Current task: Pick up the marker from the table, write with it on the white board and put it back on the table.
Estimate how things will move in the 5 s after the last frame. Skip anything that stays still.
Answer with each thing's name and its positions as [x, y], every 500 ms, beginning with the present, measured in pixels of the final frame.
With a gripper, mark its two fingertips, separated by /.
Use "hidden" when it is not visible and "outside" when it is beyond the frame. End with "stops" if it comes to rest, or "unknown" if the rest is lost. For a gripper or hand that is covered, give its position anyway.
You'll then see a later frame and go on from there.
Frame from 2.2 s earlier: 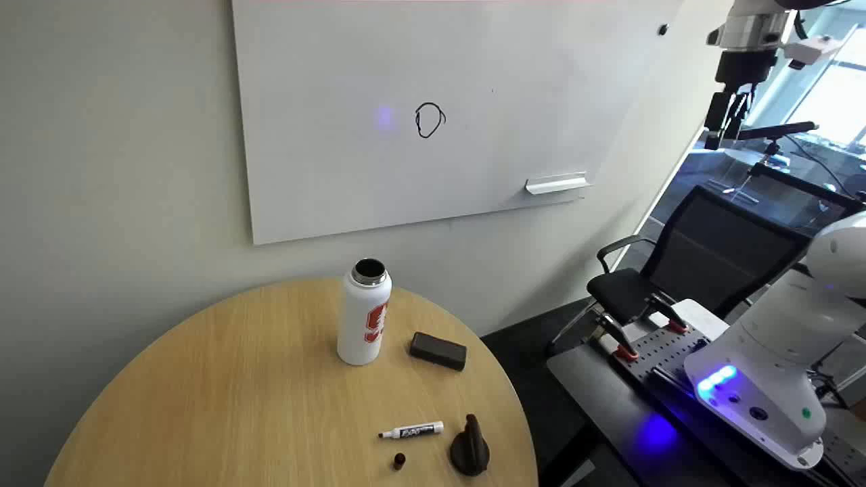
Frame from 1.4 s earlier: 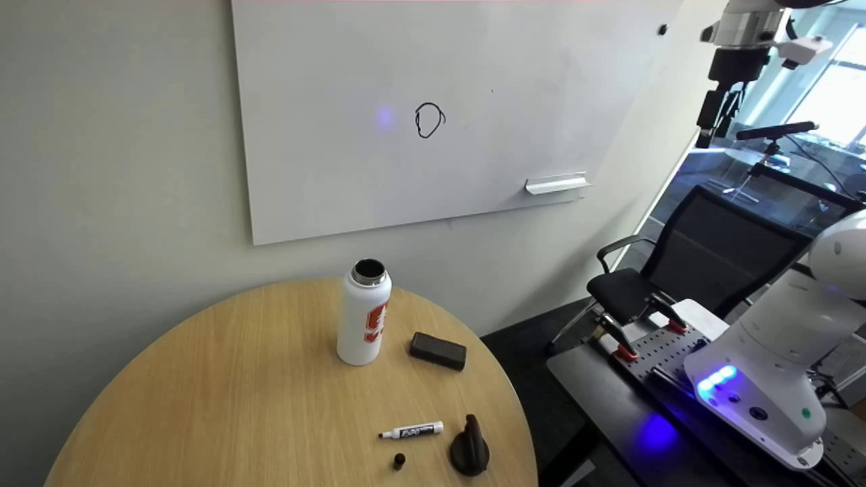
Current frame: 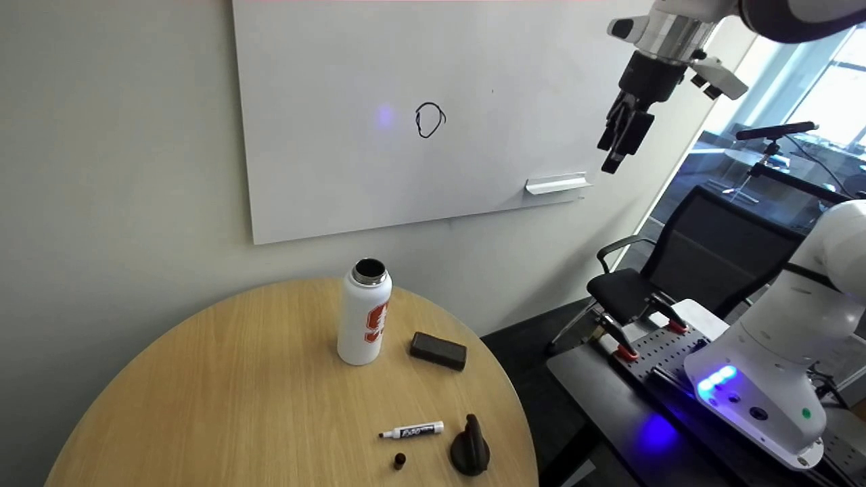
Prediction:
gripper: [601, 149]/[606, 170] [533, 213]/[550, 252] [486, 292]/[511, 335] [479, 296]/[504, 338] [464, 315]/[487, 358] [444, 353]/[462, 397] [430, 383]/[447, 429] [424, 393]/[440, 438] [424, 400]/[439, 444] [424, 403]/[439, 447] [425, 412]/[434, 439]

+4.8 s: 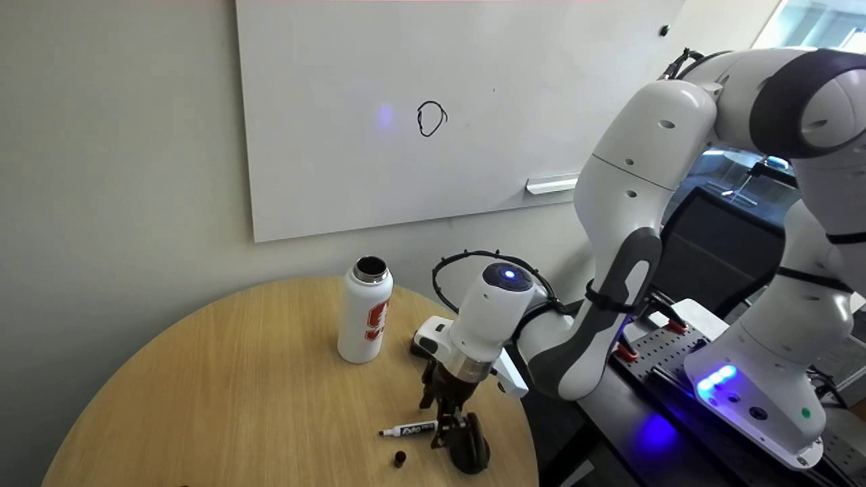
black and white marker: [411, 430] [411, 426] [412, 410] [430, 367] [448, 324] [466, 274] [483, 199] [490, 179] [504, 160] [509, 129] [507, 118]
gripper: [424, 406]/[437, 444] [425, 419]/[429, 431] [425, 403]/[427, 413] [467, 339]/[468, 348] [485, 305]/[485, 313] [478, 283]/[475, 290] [493, 206]/[487, 211] [504, 188]/[499, 193] [520, 178]/[514, 182] [520, 143]/[513, 147] [519, 132]/[513, 136]

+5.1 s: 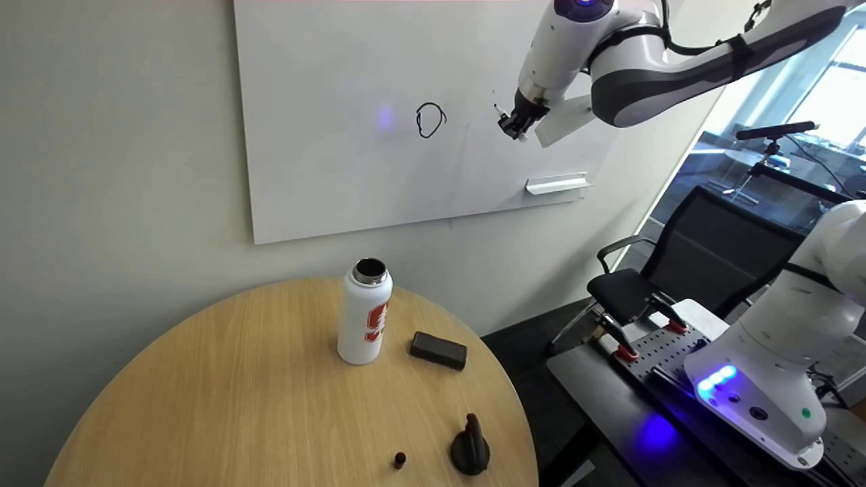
black and white marker: [506, 118] [509, 94] [511, 85] [507, 81] [501, 78] [503, 73] [510, 64] [508, 71] [510, 76] [523, 66] [524, 71]
gripper: [519, 132]/[513, 136] [522, 104]/[516, 108] [524, 94]/[519, 99] [526, 86]/[520, 90] [515, 87]/[510, 92] [517, 82]/[512, 87] [526, 71]/[520, 76] [522, 82]/[516, 87] [524, 86]/[519, 90] [539, 72]/[532, 76] [535, 86]/[529, 90]

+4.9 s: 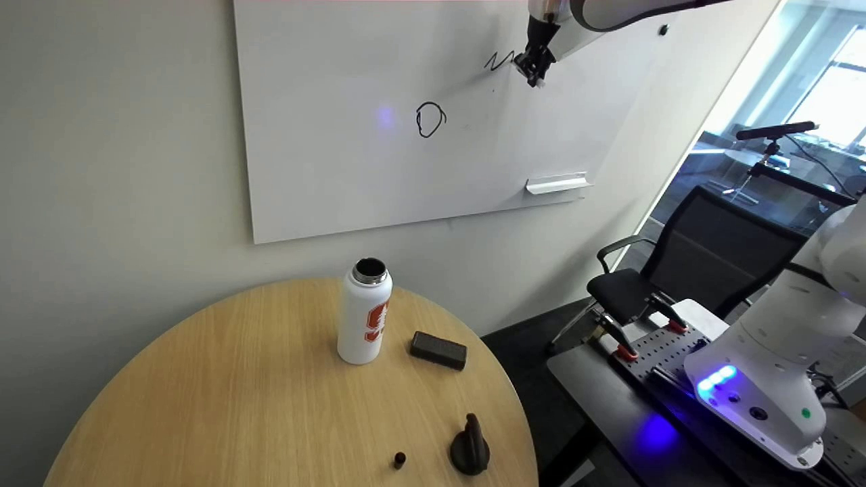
black and white marker: [525, 69] [523, 77] [533, 71] [535, 74] [528, 85] [519, 103] [509, 132] [513, 144] [485, 185] [464, 224] [459, 246]
gripper: [537, 80]/[531, 84] [535, 90]/[529, 94] [550, 78]/[543, 82] [550, 85]/[543, 88] [542, 98]/[536, 102] [534, 102]/[528, 105] [522, 146]/[518, 151] [527, 154]/[523, 158] [501, 192]/[500, 199] [478, 231]/[480, 240] [475, 243]/[478, 252]

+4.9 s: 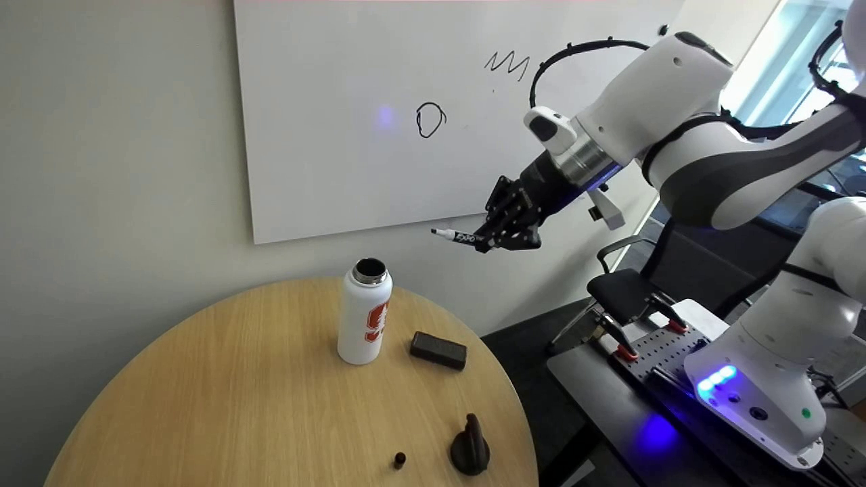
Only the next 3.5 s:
black and white marker: [461, 238] [444, 296] [421, 344] [397, 379] [397, 404] [400, 409] [401, 414] [401, 419]
gripper: [476, 239]/[479, 248] [461, 291]/[465, 301] [435, 341]/[440, 351] [409, 373]/[413, 382] [411, 399]/[414, 409] [414, 403]/[417, 412] [414, 394]/[421, 420] [420, 349]/[432, 392]

